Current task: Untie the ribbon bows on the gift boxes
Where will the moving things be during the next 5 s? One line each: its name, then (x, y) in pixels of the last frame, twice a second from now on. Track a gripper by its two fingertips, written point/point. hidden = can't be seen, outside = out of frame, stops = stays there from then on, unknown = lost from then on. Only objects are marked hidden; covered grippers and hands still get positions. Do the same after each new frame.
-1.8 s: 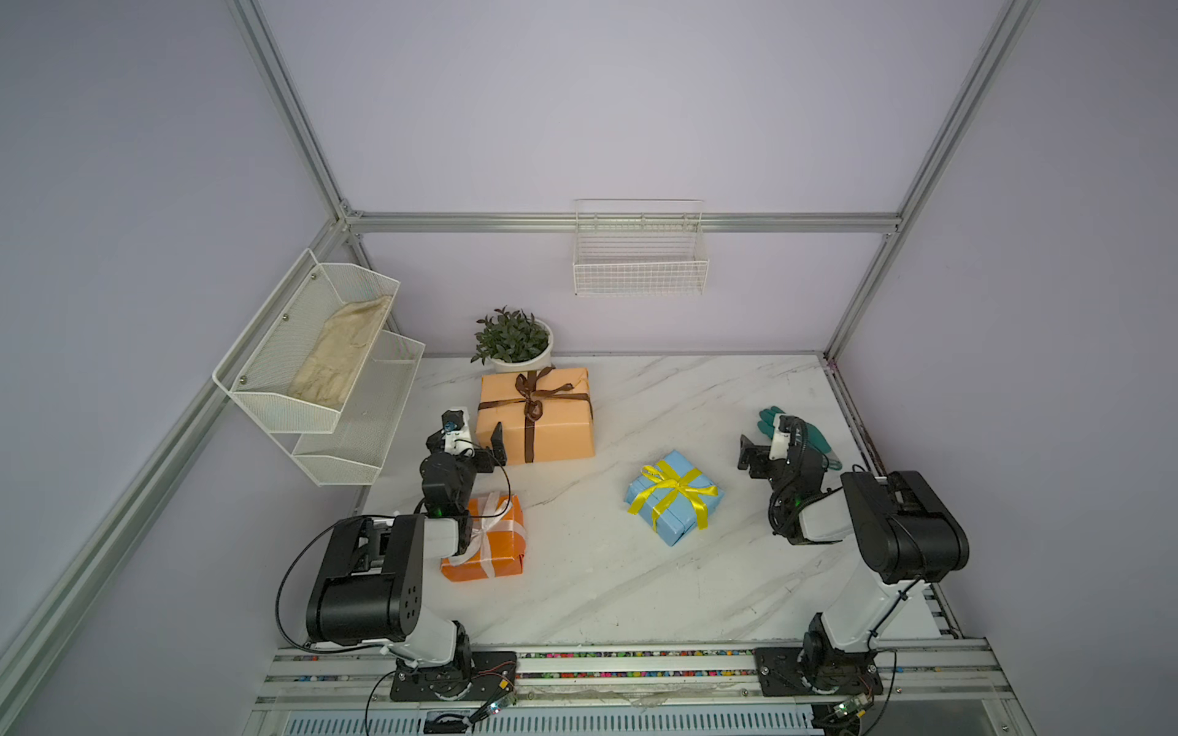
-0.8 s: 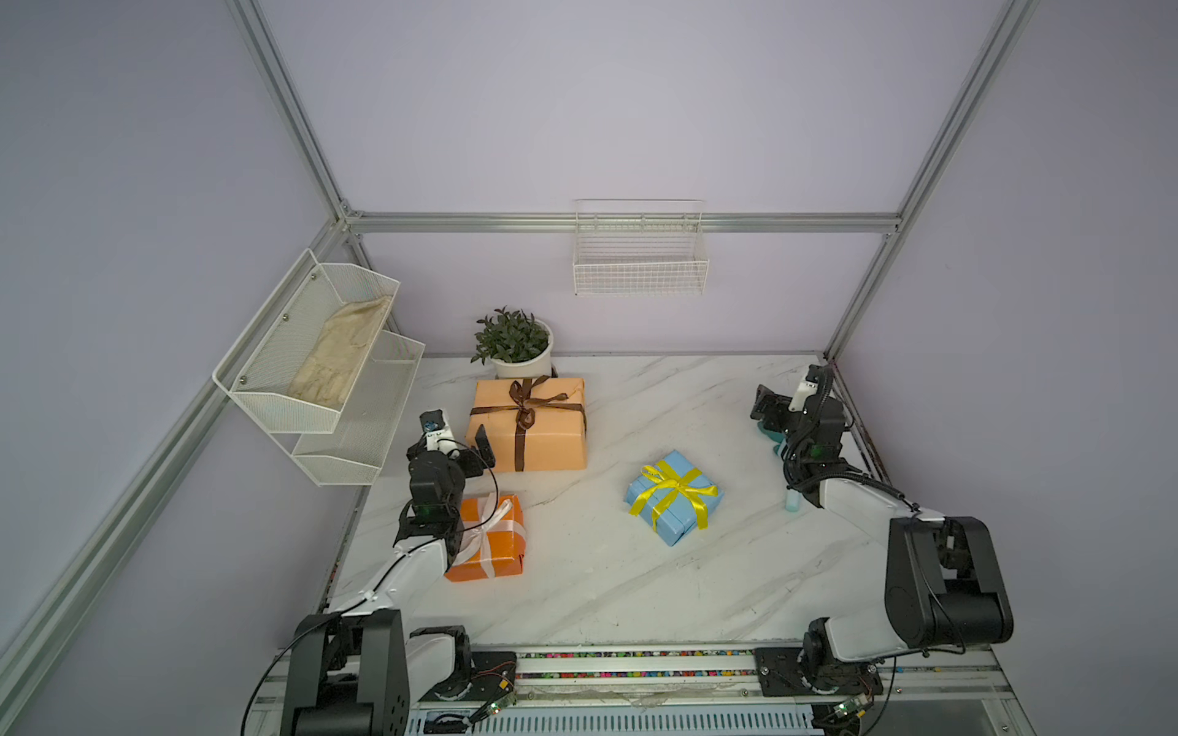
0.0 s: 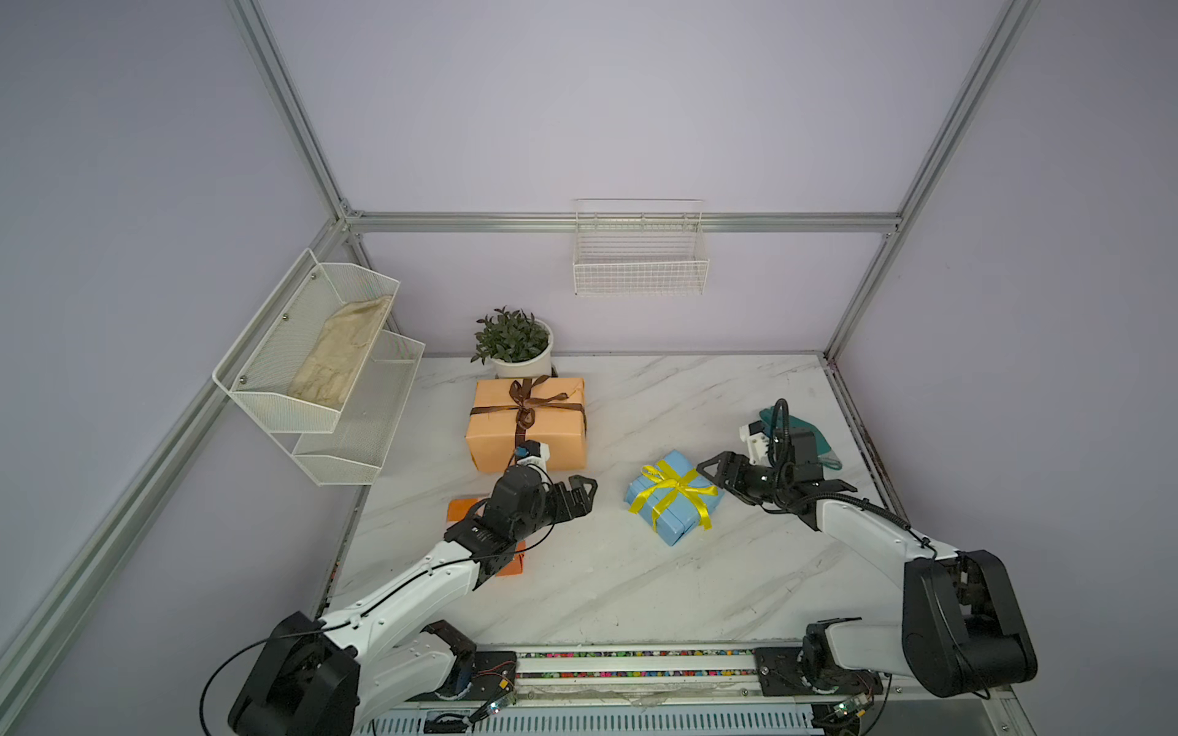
blue gift box: (672, 497) (653, 502) (652, 502) (646, 502) (624, 473) (624, 471) (620, 471) (615, 471) (617, 471) (624, 475) (631, 478)
yellow ribbon: (672, 489) (655, 497) (653, 495) (648, 495) (624, 464) (622, 462) (620, 462) (615, 464) (617, 464) (622, 467) (628, 471)
robot's left gripper: (557, 493)/(593, 483) (596, 501)/(631, 493) (585, 478)/(620, 470) (595, 470)/(631, 467) (594, 475)/(629, 474) (570, 477)/(608, 472) (580, 488)/(612, 484) (574, 503)/(604, 499) (586, 505)/(610, 503) (596, 504)/(597, 504) (571, 489)/(572, 488)
robot's right gripper: (699, 468)/(719, 480) (674, 478)/(696, 489) (687, 492)/(713, 504) (659, 512)/(683, 530) (638, 461)/(663, 475) (642, 469)/(664, 474) (641, 481)/(652, 483) (647, 482)/(655, 484) (651, 484)/(652, 484) (651, 484)/(652, 484) (673, 479)/(674, 479)

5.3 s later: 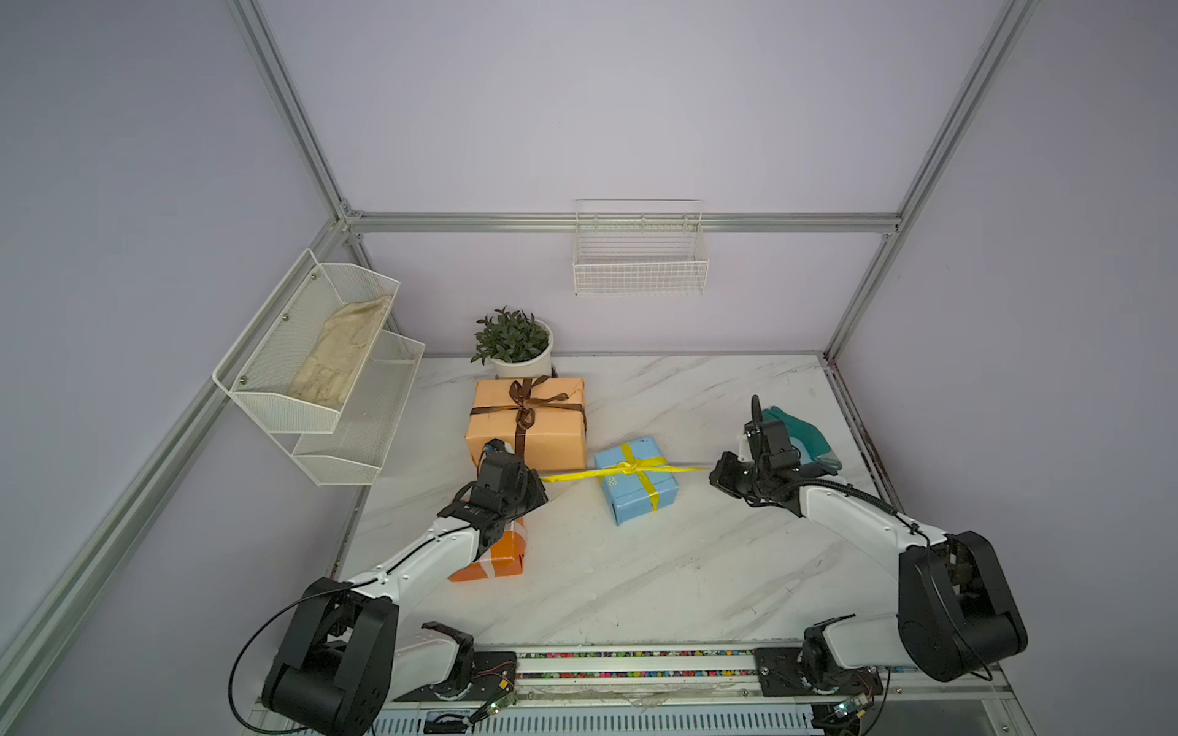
yellow ribbon: (631, 473) (635, 473) (635, 473) (637, 473) (638, 473) (642, 472) (645, 472) (651, 475) (665, 490) stops
robot's left gripper: (539, 487)/(540, 486) (516, 484)/(517, 483) (501, 489)/(537, 467) (547, 485)/(582, 473) (592, 494)/(628, 487) stops
robot's right gripper: (710, 477)/(711, 478) (746, 469)/(747, 470) (735, 439)/(770, 459) (656, 465)/(671, 466) (635, 469)/(648, 467) (633, 473)/(645, 472) (641, 478)/(643, 478) (678, 509)/(679, 509) (710, 548)/(725, 552) (673, 491)/(693, 495) (657, 496)/(669, 498)

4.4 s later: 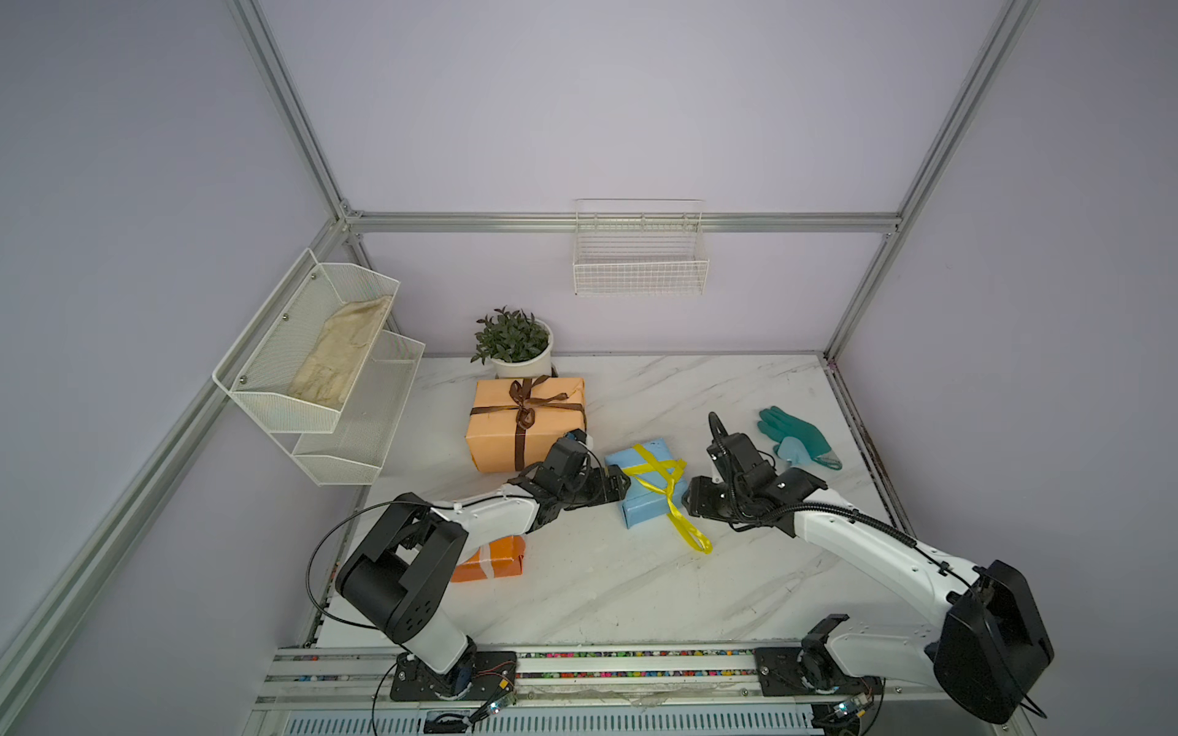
robot's left gripper: (593, 491)/(629, 483) (593, 492)/(629, 483) (594, 491)/(630, 482) (596, 490)/(631, 481) (593, 488)/(630, 479) (600, 438)/(638, 435) (618, 440)/(653, 438) (620, 444)/(655, 442) (622, 456)/(656, 452) (629, 479)/(658, 468) (610, 497)/(642, 485)
robot's right gripper: (684, 501)/(707, 506) (657, 495)/(670, 497) (657, 498)/(659, 498) (679, 558)/(680, 558) (702, 561)/(710, 562) (671, 517)/(688, 520) (661, 507)/(663, 507) (675, 532)/(677, 532) (656, 524)/(700, 536) (674, 486)/(707, 505) (698, 457)/(726, 476)

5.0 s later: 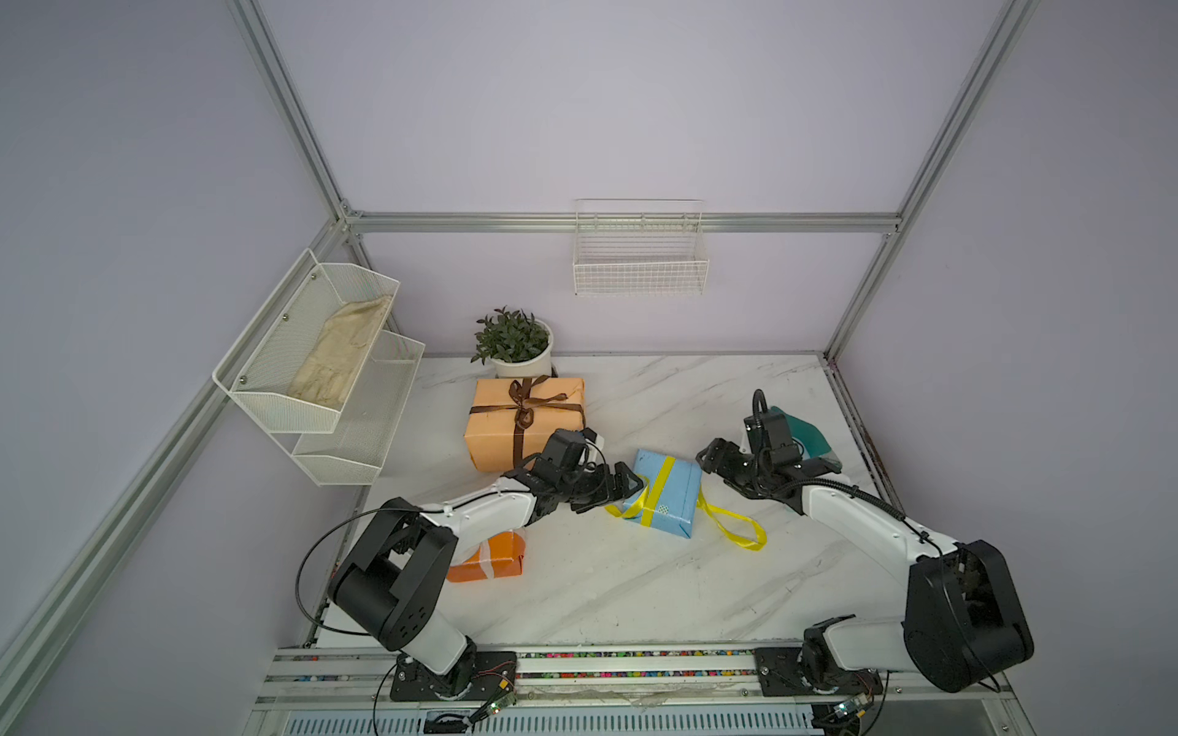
yellow ribbon: (681, 508) (681, 508) (681, 508) (678, 507) (668, 502) (668, 502) (674, 500) (673, 498) (672, 497) (666, 496) (655, 492)
robot's left gripper: (610, 497)/(642, 485) (592, 478)/(628, 475) (633, 481)/(659, 488) (639, 484)/(640, 485) (560, 469)/(606, 469) (625, 476)/(660, 473) (635, 509)/(669, 504) (595, 486)/(630, 476) (595, 495)/(631, 486) stops
robot's right gripper: (698, 457)/(726, 476) (685, 468)/(707, 482) (686, 476)/(708, 491) (685, 477)/(707, 492) (682, 472)/(711, 494) (679, 473)/(697, 488) (670, 452)/(693, 467) (669, 455)/(690, 460) (650, 487)/(671, 485) (657, 485)/(659, 485) (635, 479)/(637, 479)

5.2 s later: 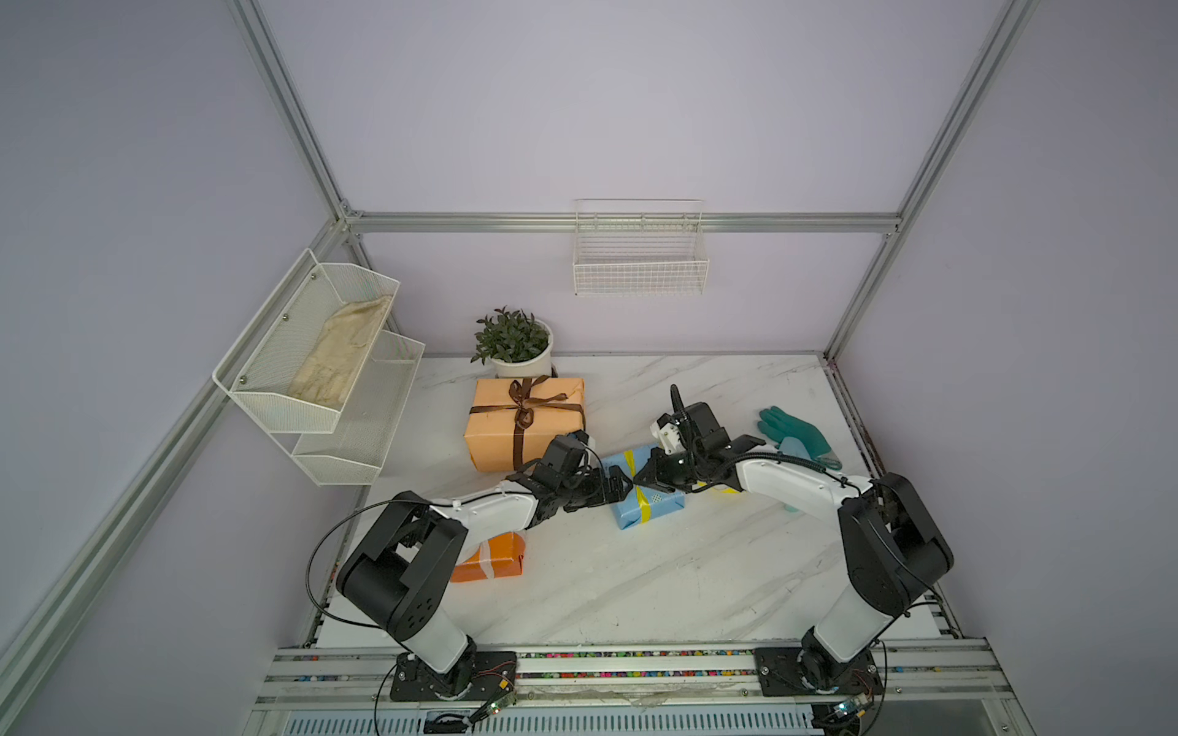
yellow ribbon: (650, 489) (648, 489) (645, 492) (641, 492) (637, 488) (637, 489) (639, 489) (641, 484) (646, 467) (649, 452) (655, 434)
robot's left gripper: (596, 495)/(632, 486) (595, 493)/(631, 484) (597, 487)/(633, 479) (594, 492)/(631, 484) (594, 493)/(631, 485) (611, 481)/(644, 469) (618, 479)/(656, 471) stops
robot's right gripper: (634, 481)/(636, 481) (636, 472)/(637, 472) (638, 457)/(639, 457) (644, 441)/(645, 442) (645, 431)/(646, 432) (643, 431)/(644, 431) (642, 430)/(643, 431) (649, 417)/(650, 417) (657, 389)/(657, 390) (672, 361)/(672, 361) (684, 329)/(684, 330)

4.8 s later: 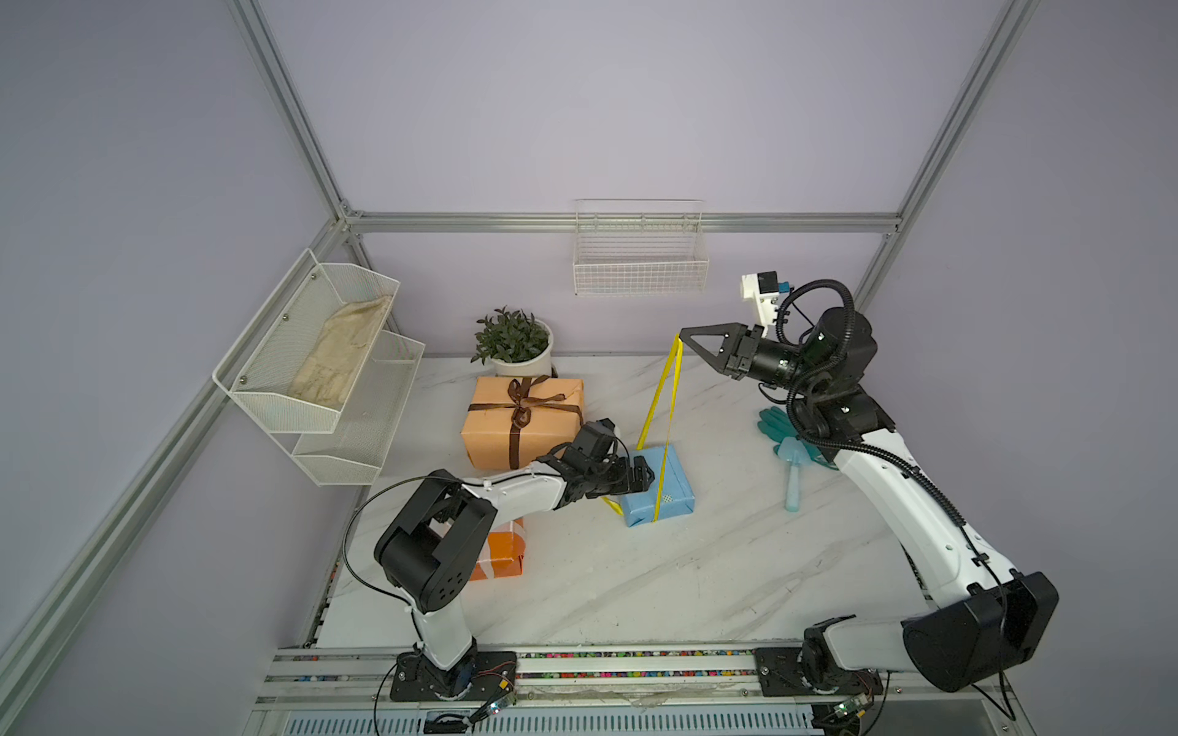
yellow ribbon: (655, 432) (653, 436) (657, 434) (657, 431) (657, 438) (656, 444) (667, 430) (655, 449) (643, 469) stops
robot's left gripper: (615, 483)/(653, 477) (608, 486)/(647, 481) (617, 464)/(656, 478) (634, 447)/(674, 466) (628, 432)/(666, 451) (654, 438)/(664, 444) (655, 451)/(657, 452) (660, 462)/(661, 463) (661, 457)/(663, 457) (668, 444)/(669, 444) (670, 448)/(671, 448)
robot's right gripper: (682, 333)/(682, 333) (683, 337)/(683, 337) (684, 333)/(684, 334) (686, 331)/(686, 331) (695, 350)/(695, 351) (696, 358)/(696, 358) (732, 344)/(733, 344) (710, 368)/(733, 390) (704, 437)/(723, 451) (662, 458)/(683, 466) (670, 450)/(698, 458)

